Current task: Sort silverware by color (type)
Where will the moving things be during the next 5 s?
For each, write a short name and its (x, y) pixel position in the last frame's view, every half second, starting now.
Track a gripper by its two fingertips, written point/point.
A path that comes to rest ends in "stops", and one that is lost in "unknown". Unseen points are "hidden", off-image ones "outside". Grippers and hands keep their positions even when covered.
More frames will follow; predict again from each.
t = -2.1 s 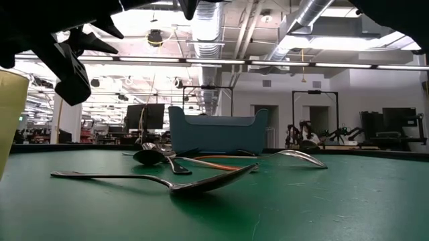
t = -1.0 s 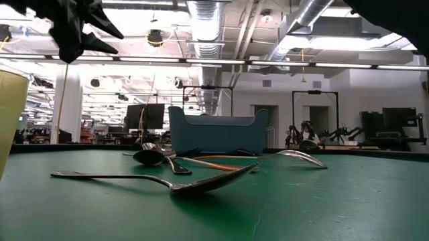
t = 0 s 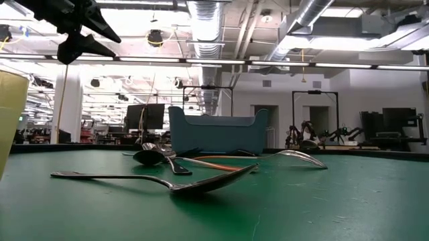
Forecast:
robot's left gripper: (115, 55)/(120, 43) (126, 40)/(130, 27) (142, 41)/(145, 30) (147, 19)/(150, 6) (139, 33)/(143, 20) (138, 34)/(143, 22) (138, 36)/(143, 24) (138, 38)/(142, 26) (139, 40)/(143, 29) (140, 38)/(143, 26) (136, 45)/(140, 33)
robot's right gripper: outside outside outside (265, 5)/(266, 14) (262, 28)/(263, 35) (247, 77)/(250, 82) (214, 104)/(220, 109) (175, 113)/(177, 115) (175, 109)/(186, 114) (163, 106)/(181, 114) (152, 146)/(174, 148)

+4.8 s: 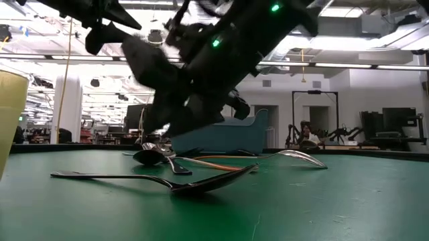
silver metal utensil: (172, 161) (172, 161) (167, 153) (159, 140) (151, 127) (169, 76) (201, 67) (212, 100) hidden hidden hidden
dark metal spoon: (147, 157) (146, 157) (144, 158) (141, 158) (138, 158) stops
robot's left gripper: (138, 41)/(141, 30) (137, 43)/(140, 32) (137, 43)/(140, 32) (137, 43)/(140, 32) (137, 43)/(140, 32) (137, 42)/(140, 30) (135, 37)/(137, 23) (134, 42)/(138, 30) (132, 44)/(137, 34) (131, 44)/(137, 34) (130, 47)/(136, 37)
robot's right gripper: (144, 132)/(166, 135) (157, 148)/(178, 151) (159, 159)/(180, 162) (174, 168)/(185, 170) (154, 146)/(155, 146) (154, 67)/(155, 68) (220, 66)/(220, 66) (211, 103)/(211, 103) (214, 126)/(214, 126) (217, 128)/(217, 128) (218, 128)/(219, 128)

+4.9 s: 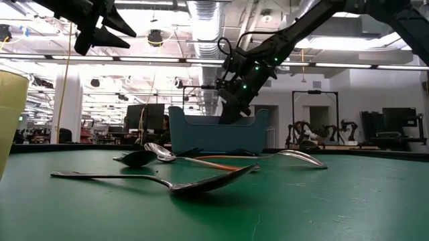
robot's left gripper: (130, 47)/(136, 37) (130, 46)/(136, 37) (130, 46)/(136, 37) (131, 46)/(136, 37) (135, 36)/(139, 24) (132, 13)/outside (127, 14)/outside (125, 17)/(124, 1) (126, 17)/(124, 2) (126, 22)/(126, 8) (126, 29)/(128, 17)
robot's right gripper: (216, 128)/(217, 128) (225, 142)/(226, 142) (222, 140)/(224, 141) (217, 129)/(221, 130) (210, 62)/(213, 67) outside outside (156, 26)/(180, 55) (129, 87)/(162, 111) (199, 57)/(212, 68) (237, 99)/(243, 107)

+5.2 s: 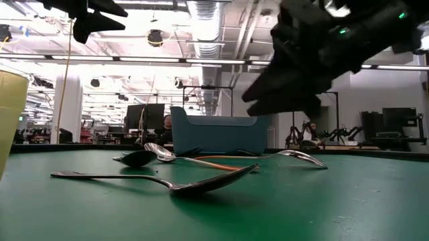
orange-handled fork: (265, 157) (265, 157) (267, 157) (269, 157) (270, 157) (274, 157) (274, 156) (264, 129) hidden hidden hidden
robot's left gripper: (126, 29)/(128, 18) (125, 30)/(128, 19) (124, 33)/(127, 22) (124, 33)/(127, 22) (124, 34)/(127, 23) (123, 35)/(127, 25) (123, 35)/(127, 25) (123, 35)/(127, 25) (123, 36)/(126, 25) (121, 40)/(125, 30) (120, 42)/(124, 32)
robot's right gripper: (240, 99)/(246, 112) (216, 103)/(224, 108) (232, 158)/(240, 159) (231, 144)/(238, 145) (240, 154)/(246, 153) (253, 170)/(260, 169) (258, 171)/(259, 171) (239, 134)/(239, 134) (247, 15)/(247, 16) outside outside

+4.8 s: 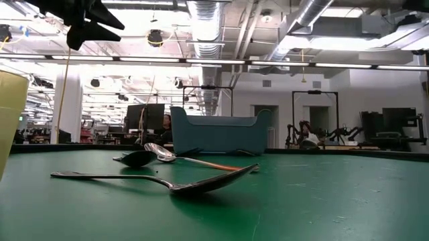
robot's left gripper: (121, 40)/(124, 30) (119, 43)/(123, 34) (119, 43)/(123, 34) (119, 44)/(123, 34) (117, 45)/(123, 36) (117, 45)/(123, 36) (118, 44)/(123, 35) (118, 44)/(123, 35) (119, 45)/(122, 34) (118, 46)/(122, 36) (115, 49)/(120, 41)
robot's right gripper: outside outside outside outside outside outside outside outside/(277, 12) (186, 36)/(190, 52) (216, 101)/(217, 98) (224, 126)/(224, 126)

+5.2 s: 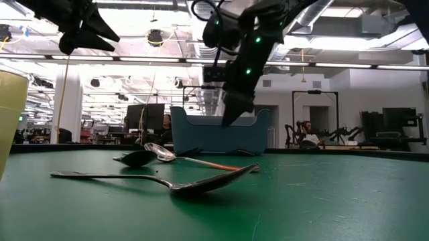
blue-handled spoon: (229, 153) (229, 153) (229, 153) (229, 153) (232, 153) (236, 154) (239, 156) stops
robot's left gripper: (115, 51)/(119, 42) (112, 54)/(117, 46) (112, 54)/(117, 47) (112, 54)/(117, 47) (111, 55)/(117, 48) (111, 55)/(117, 48) (112, 55)/(116, 47) (110, 58)/(114, 50) (109, 59)/(113, 51) stops
robot's right gripper: (221, 129)/(221, 129) (218, 146)/(218, 146) (222, 146)/(222, 146) (222, 145)/(222, 145) (221, 153)/(221, 153) (224, 154)/(224, 154) (210, 80)/(209, 81) (254, 78)/(238, 83) (258, 127)/(236, 125) (255, 164)/(235, 161) (244, 168)/(237, 167)

